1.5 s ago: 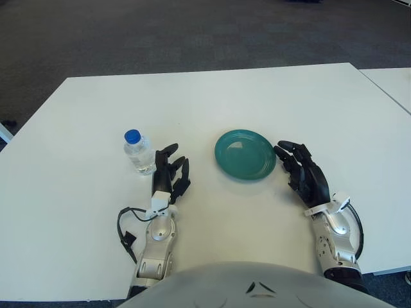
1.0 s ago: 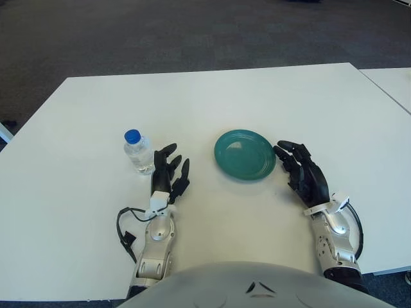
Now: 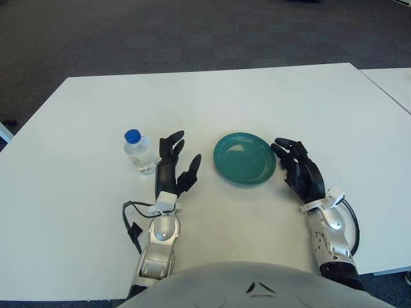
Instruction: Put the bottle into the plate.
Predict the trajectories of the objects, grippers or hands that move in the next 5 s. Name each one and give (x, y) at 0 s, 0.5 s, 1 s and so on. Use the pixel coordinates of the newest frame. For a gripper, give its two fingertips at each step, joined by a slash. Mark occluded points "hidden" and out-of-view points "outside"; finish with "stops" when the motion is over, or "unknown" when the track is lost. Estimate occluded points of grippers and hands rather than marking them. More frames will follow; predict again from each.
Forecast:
clear water bottle with blue cap: (140, 153) (140, 153) (140, 153) (140, 153) (140, 153) (140, 153) (140, 153) (142, 151) (146, 149) (149, 145) (151, 143)
left gripper: (199, 155)/(183, 132) (199, 150)/(179, 119) (198, 146)/(175, 107) (192, 139)/(153, 104) (185, 132)/(134, 104) (190, 129)/(134, 103) (189, 127)/(121, 108) (184, 124)/(116, 110) (183, 122)/(120, 108) (179, 121)/(123, 110) (165, 118)/(115, 116)
right gripper: (272, 145)/(275, 141) (271, 144)/(275, 139) (270, 142)/(274, 137) (269, 141)/(273, 136) (269, 139)/(272, 134) (269, 136)/(273, 131) (282, 128)/(283, 121) (288, 126)/(289, 117) (291, 125)/(291, 116) (286, 124)/(287, 117) (289, 124)/(291, 116)

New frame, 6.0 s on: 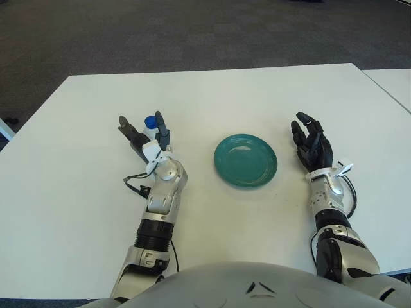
clear water bottle with blue cap: (156, 138) (157, 137) (157, 136) (156, 133) (154, 131) (154, 126) (163, 123) (167, 126) (168, 131) (179, 124) (180, 128)
left gripper: (158, 112)/(121, 117) (163, 118)/(130, 121) (167, 125)/(140, 124) (166, 129)/(143, 125) (162, 130)/(141, 124) (164, 125)/(142, 121) (172, 124)/(153, 117) (176, 128)/(158, 117) (176, 133)/(159, 119) (188, 128)/(171, 108) (190, 133)/(175, 112)
right gripper: (293, 122)/(297, 114) (292, 122)/(297, 115) (291, 122)/(297, 116) (287, 122)/(294, 116) (284, 121)/(291, 117) (287, 119)/(294, 116) (287, 119)/(294, 117) (288, 119)/(296, 117) (288, 118)/(296, 117) (282, 123)/(288, 119) (279, 125)/(284, 119)

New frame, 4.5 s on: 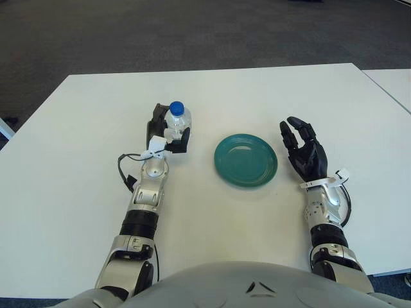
clear water bottle with blue cap: (179, 124) (180, 128) (201, 129) (218, 132) (228, 139) (234, 144) (237, 147) (239, 146) (239, 144) stops
left gripper: (188, 128)/(171, 108) (190, 133)/(175, 112) (210, 136)/(199, 110) (226, 141)/(218, 112) (236, 147)/(229, 119) (240, 154)/(233, 125) (242, 156)/(235, 127) (244, 154)/(236, 127) (244, 152)/(234, 125) (245, 148)/(233, 120) (245, 143)/(231, 114)
right gripper: (282, 123)/(288, 119) (279, 125)/(284, 119) (280, 125)/(284, 119) (280, 124)/(284, 118) (279, 122)/(284, 116) (276, 121)/(280, 116) (273, 121)/(276, 116) (270, 121)/(273, 116) stops

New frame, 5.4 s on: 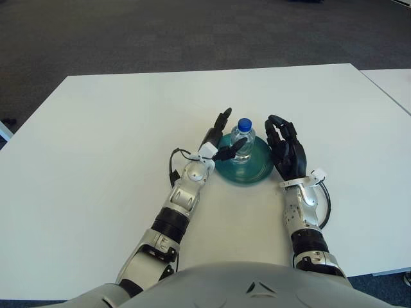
left gripper: (246, 139)/(230, 108) (234, 136)/(214, 106) (218, 138)/(192, 105) (199, 141)/(182, 115) (186, 140)/(178, 120) (180, 139)/(175, 121) (175, 139)/(172, 121) (171, 141)/(169, 122) (168, 142)/(167, 124) (168, 144)/(167, 129) (171, 147)/(171, 134)
right gripper: (267, 121)/(270, 117) (267, 121)/(270, 117) (267, 121)/(270, 117) (266, 121)/(270, 117) (267, 122)/(271, 117) (277, 120)/(282, 114) (290, 117)/(295, 111) (293, 117)/(297, 109) (293, 117)/(297, 109) (292, 118)/(297, 111) (292, 118)/(297, 113)

